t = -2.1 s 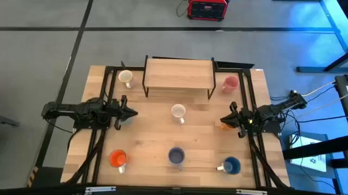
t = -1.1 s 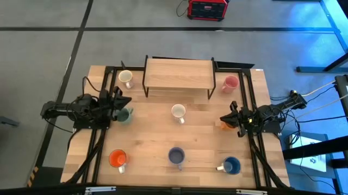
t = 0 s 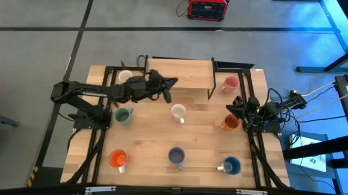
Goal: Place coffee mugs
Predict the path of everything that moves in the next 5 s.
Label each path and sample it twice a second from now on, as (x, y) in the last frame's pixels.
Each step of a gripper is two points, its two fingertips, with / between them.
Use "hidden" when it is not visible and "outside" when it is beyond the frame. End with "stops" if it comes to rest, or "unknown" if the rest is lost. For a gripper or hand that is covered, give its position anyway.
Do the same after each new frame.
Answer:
white patterned mug: (178, 113) (178, 113) (178, 113) (178, 113) (178, 113) (178, 108) (170, 89) (161, 70) (158, 66) (155, 63) (153, 60)
robot's left gripper: (178, 79)/(178, 79) (178, 91)/(182, 95) (173, 103)/(177, 107) (172, 106)/(176, 109) (175, 107)/(175, 108) (174, 102)/(174, 102) (167, 76)/(167, 76) (156, 61)/(156, 61) (149, 54)/(149, 54) stops

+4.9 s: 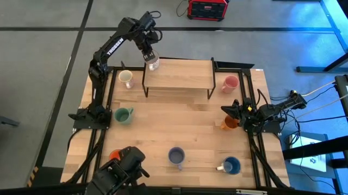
robot's left gripper: (150, 53)/(150, 53) (151, 53)/(151, 53) (151, 52)/(152, 53) (151, 49)/(153, 52) (146, 42)/(148, 46) (128, 48)/(132, 52) (125, 68)/(127, 70) (126, 74)/(128, 76) (128, 77)/(130, 80) (130, 77)/(132, 80) (131, 78)/(132, 80)

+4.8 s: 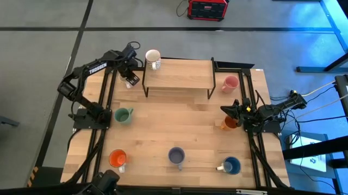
pale pink mug with cream interior: (126, 79) (126, 78) (122, 74) (128, 76) (141, 83) (165, 81) (171, 75) (169, 72) (170, 71) (171, 68) (170, 67)
robot's left gripper: (131, 78)/(132, 80) (131, 79)/(132, 81) (128, 77)/(128, 77) (125, 76)/(125, 76) (140, 86)/(140, 86) (166, 91)/(166, 91) (172, 74)/(172, 74) (171, 76)/(171, 76) (172, 74)/(172, 74) (172, 70)/(174, 72) (174, 66)/(176, 69)

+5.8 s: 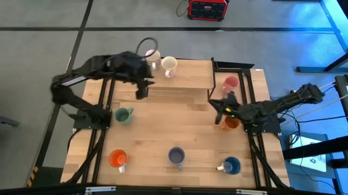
robot's left gripper: (153, 79)/(154, 83) (132, 85)/(133, 89) (130, 84)/(131, 88) stops
robot's right gripper: (207, 100)/(207, 100) (177, 92)/(177, 92) (172, 77)/(172, 77) (169, 77)/(169, 77) (170, 73)/(170, 73) (172, 70)/(172, 70) (172, 69)/(172, 69) (170, 69)/(170, 69) (171, 77)/(171, 77) (167, 73)/(167, 73) (167, 72)/(167, 72)

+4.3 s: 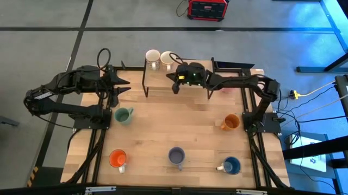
red-orange mug with white handle: (119, 160) (119, 160) (119, 160) (119, 160) (119, 160) (119, 160) (119, 160) (119, 160) (119, 160) (119, 160) (142, 143)
robot's left gripper: (130, 84)/(131, 88) (131, 83)/(132, 87) (131, 82)/(132, 86) (133, 86)/(133, 90) (143, 104)/(143, 108) (124, 137)/(125, 140) (115, 143)/(117, 147) (114, 147)/(116, 152) (115, 147)/(117, 153) (117, 150)/(117, 152) (142, 135)/(142, 135)
robot's right gripper: (167, 75)/(167, 75) (167, 73)/(167, 73) (168, 70)/(168, 70) (171, 101)/(171, 101) (191, 137)/(191, 137) (203, 156)/(203, 156) (207, 160)/(207, 160) stops

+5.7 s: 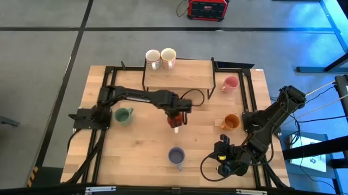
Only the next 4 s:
robot's left gripper: (174, 112)/(174, 112) (176, 111)/(176, 111) (177, 110)/(177, 111) (175, 110)/(176, 113) (152, 119)/(152, 123) (138, 119)/(138, 123) stops
robot's right gripper: (209, 157)/(209, 157) (209, 157)/(209, 157) (209, 157)/(209, 157) (206, 157)/(207, 152) (190, 146)/(193, 138) (184, 138)/(187, 131) (181, 137)/(183, 129) (178, 137)/(180, 130) (176, 134)/(177, 127)

